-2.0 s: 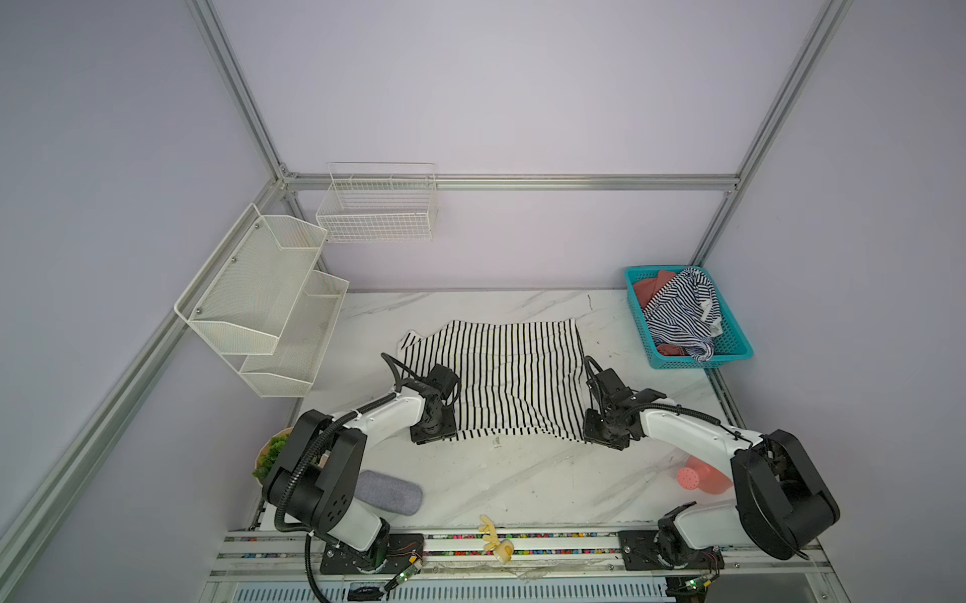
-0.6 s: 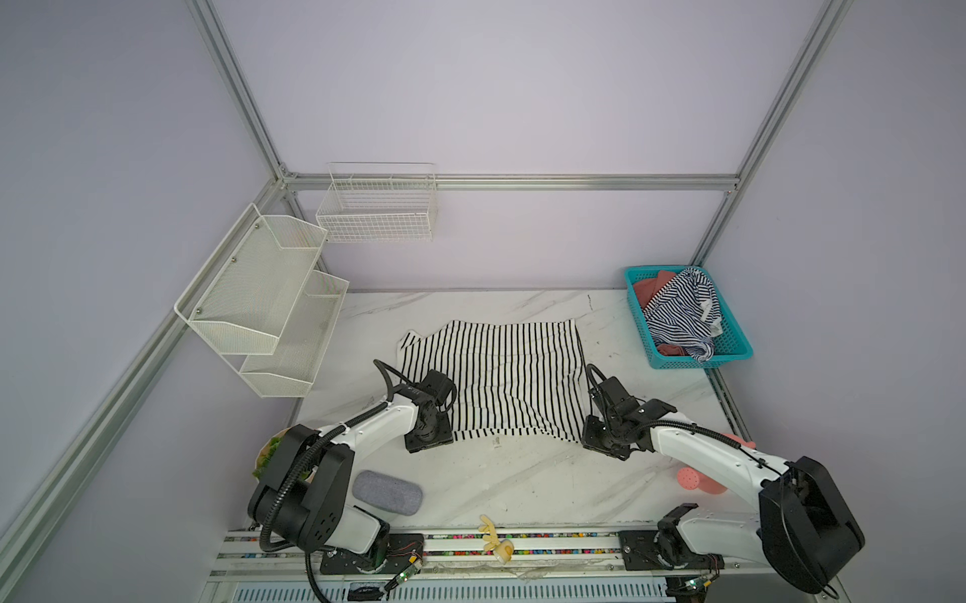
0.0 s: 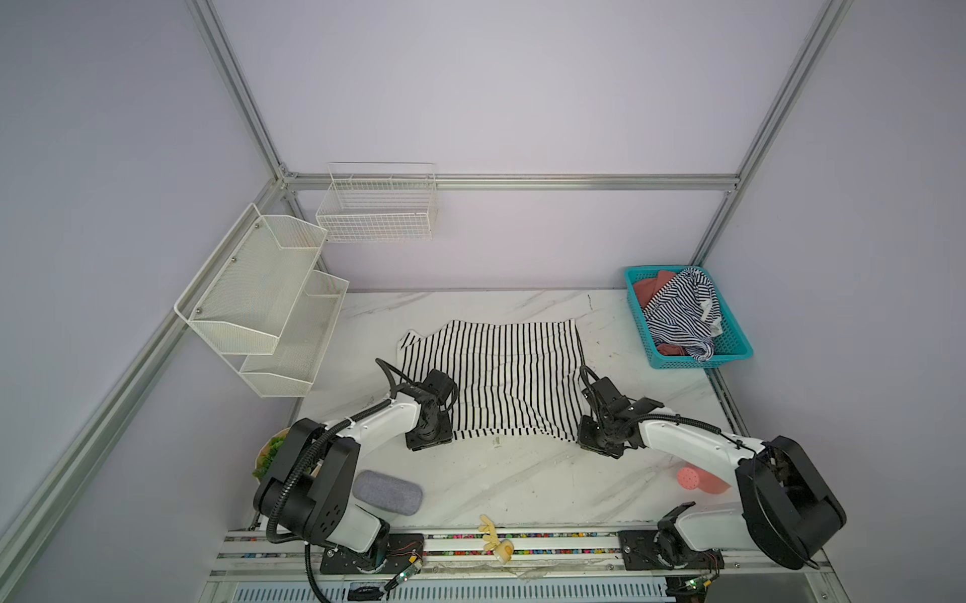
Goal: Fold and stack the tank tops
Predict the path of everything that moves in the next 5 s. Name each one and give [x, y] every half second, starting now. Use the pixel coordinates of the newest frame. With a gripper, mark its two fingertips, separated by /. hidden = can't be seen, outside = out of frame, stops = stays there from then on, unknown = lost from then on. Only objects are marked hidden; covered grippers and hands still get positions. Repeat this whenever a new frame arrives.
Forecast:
left gripper: [450, 440]/[442, 443] [451, 438]/[440, 441] [453, 431]/[438, 434] [452, 431]/[437, 434] [448, 432]/[441, 434] [446, 427]/[441, 428] [446, 407]/[442, 409] [452, 384]/[447, 386] [454, 376]/[449, 377] [455, 370]/[450, 372] [460, 352]/[446, 353]
right gripper: [578, 442]/[586, 448] [577, 442]/[581, 445] [577, 442]/[580, 445] [577, 442]/[580, 445] [577, 442]/[580, 445] [580, 432]/[583, 435] [585, 413]/[588, 416] [586, 388]/[589, 391] [582, 376]/[586, 379] [578, 368]/[583, 371] [578, 357]/[588, 362]

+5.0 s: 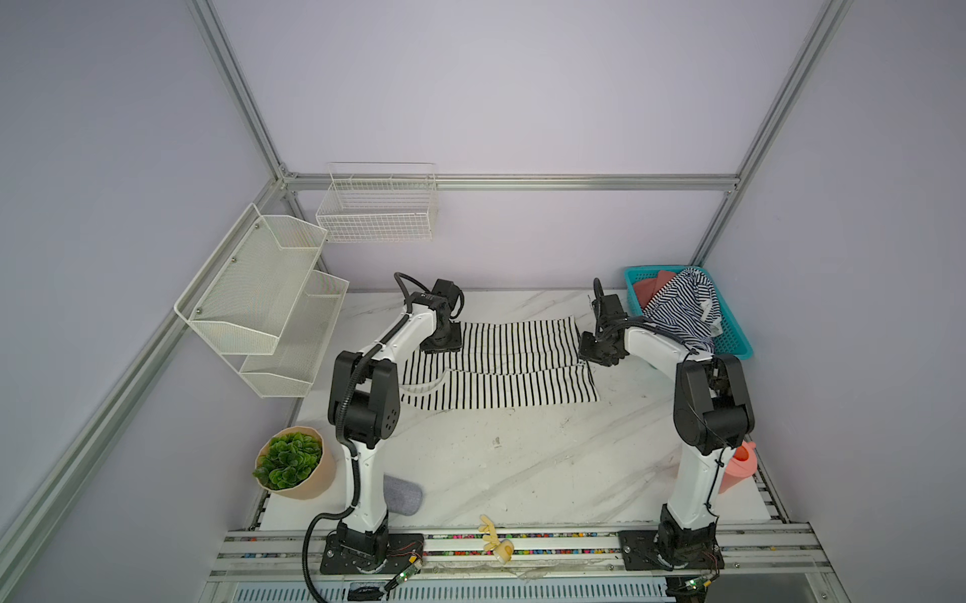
black-and-white striped tank top: [500, 366] [500, 366] [500, 366] [501, 374] [503, 382] stops
left gripper: [460, 350]/[445, 351] [460, 375]/[447, 377] [456, 394]/[448, 396] [451, 408]/[443, 410] [453, 384]/[442, 386] [459, 354]/[446, 357] [467, 330]/[454, 333] stops
right gripper: [578, 356]/[589, 362] [563, 381]/[574, 387] [559, 386]/[566, 389] [568, 402]/[574, 405] [567, 379]/[576, 383] [568, 352]/[578, 358] [573, 336]/[584, 342] stops

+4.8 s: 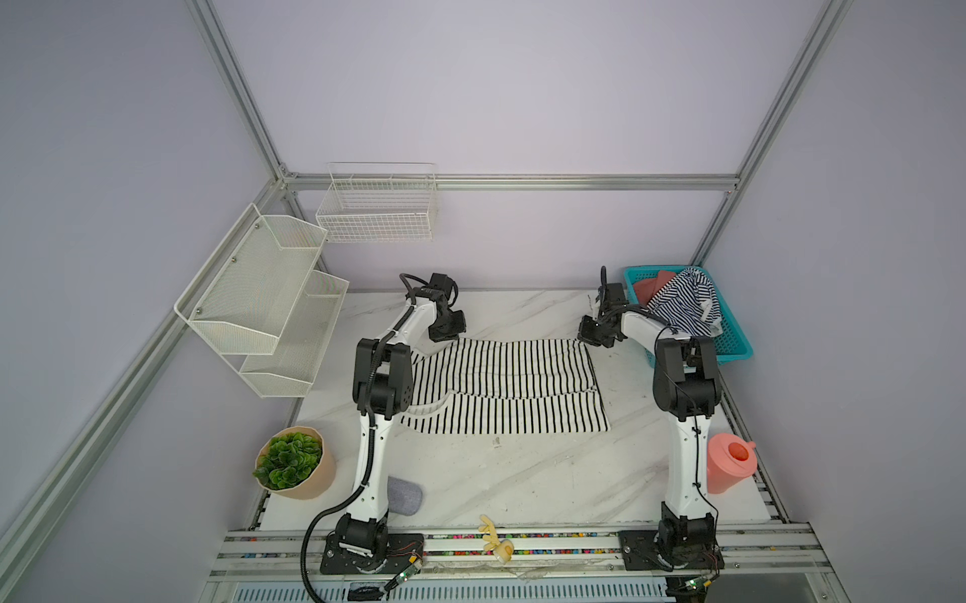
left gripper: [459, 336]/[454, 338] [463, 330]/[450, 333] [465, 332]/[451, 335] [462, 335]/[453, 337] [459, 339]/[454, 340] [460, 334]/[456, 336] [457, 349]/[453, 350] [454, 367]/[448, 369] [460, 354]/[449, 356] [464, 359]/[453, 362] [465, 364]/[459, 366]
right gripper: [580, 338]/[584, 341] [581, 338]/[584, 341] [581, 336]/[584, 339] [581, 337]/[584, 340] [581, 338]/[584, 341] [584, 338]/[587, 341] [589, 353]/[592, 356] [595, 372]/[598, 375] stops

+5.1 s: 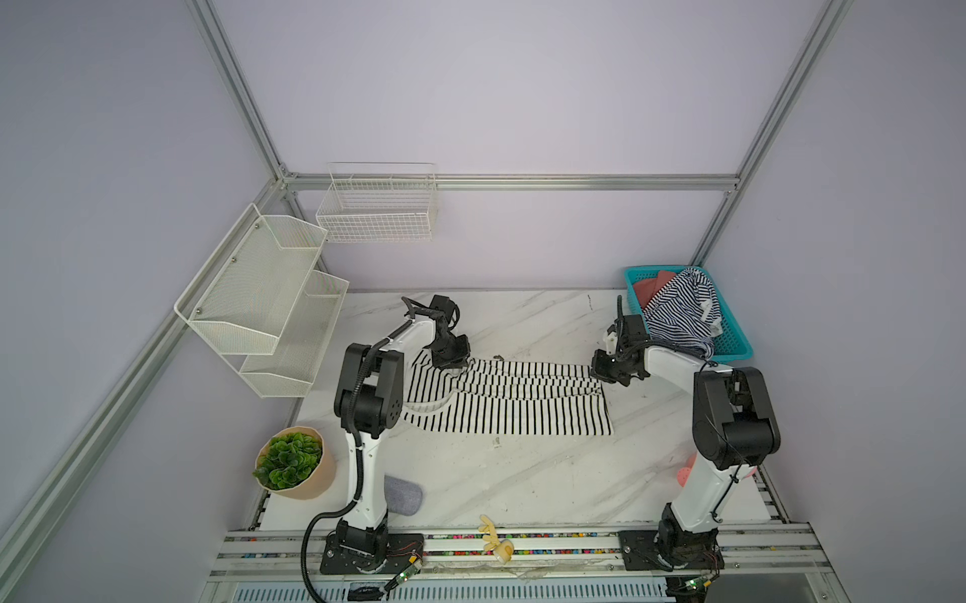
left gripper: [465, 365]/[460, 366] [462, 370]/[457, 372] [459, 376]/[454, 377] [450, 343]/[438, 346] [441, 346]/[427, 349] [431, 354]/[424, 356] [423, 362]/[419, 364] [415, 369]/[411, 371] [407, 370]/[402, 372] [416, 353]/[404, 356] [437, 351]/[424, 355]

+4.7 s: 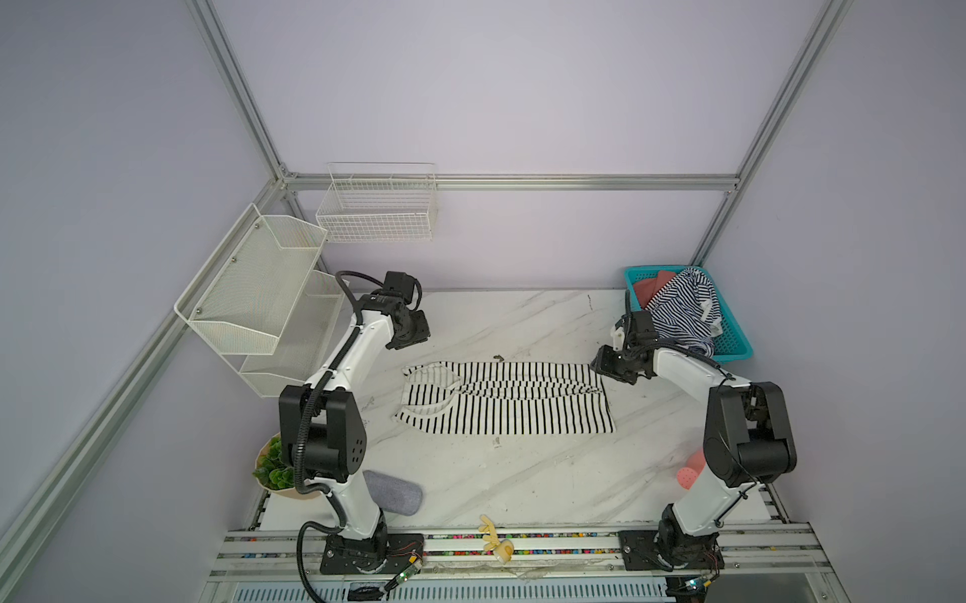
left gripper: [423, 341]/[406, 345] [446, 359]/[435, 361] [462, 368]/[455, 369] [473, 351]/[467, 353] [501, 331]/[496, 335] [526, 318]/[520, 324] [534, 303]/[527, 311] [539, 288]/[530, 298] [481, 390]/[469, 392] [472, 440]/[459, 442] [476, 454]/[460, 456]
right gripper: [590, 366]/[601, 374] [583, 372]/[591, 378] [579, 377]/[586, 381] [580, 394]/[586, 397] [565, 425]/[571, 428] [540, 445]/[546, 448] [526, 445]/[535, 450] [516, 442]/[527, 448] [540, 457]/[552, 463] [545, 461]/[557, 466] [544, 467]/[556, 471]

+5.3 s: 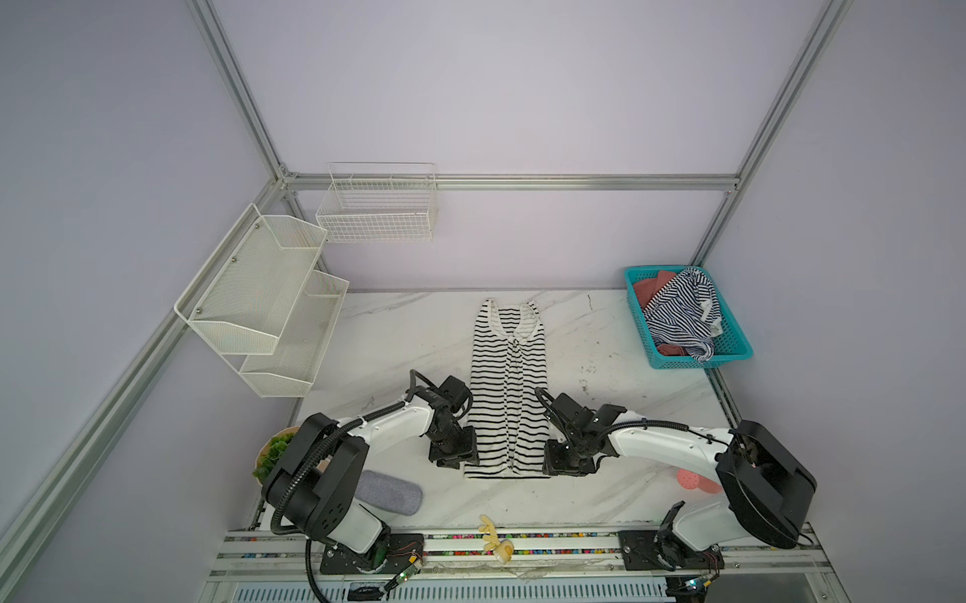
black-and-white striped tank top: [507, 393] [507, 393] [507, 393] [509, 376] [510, 359] [511, 355] stops
left gripper: [478, 463]/[460, 466] [473, 467]/[463, 470] [470, 468]/[466, 469] [477, 430]/[473, 432] [482, 384]/[478, 387] [481, 361]/[477, 364] [481, 350]/[476, 354] [480, 339]/[469, 346] [474, 349]/[461, 358] [485, 386]/[470, 395] [487, 392]/[472, 401]
right gripper: [543, 470]/[555, 475] [544, 470]/[552, 474] [542, 461]/[547, 464] [544, 423]/[548, 426] [544, 382]/[548, 385] [540, 360]/[544, 363] [539, 350]/[544, 354] [540, 341]/[550, 349] [545, 353]/[557, 360] [544, 385]/[557, 391] [546, 390]/[558, 396]

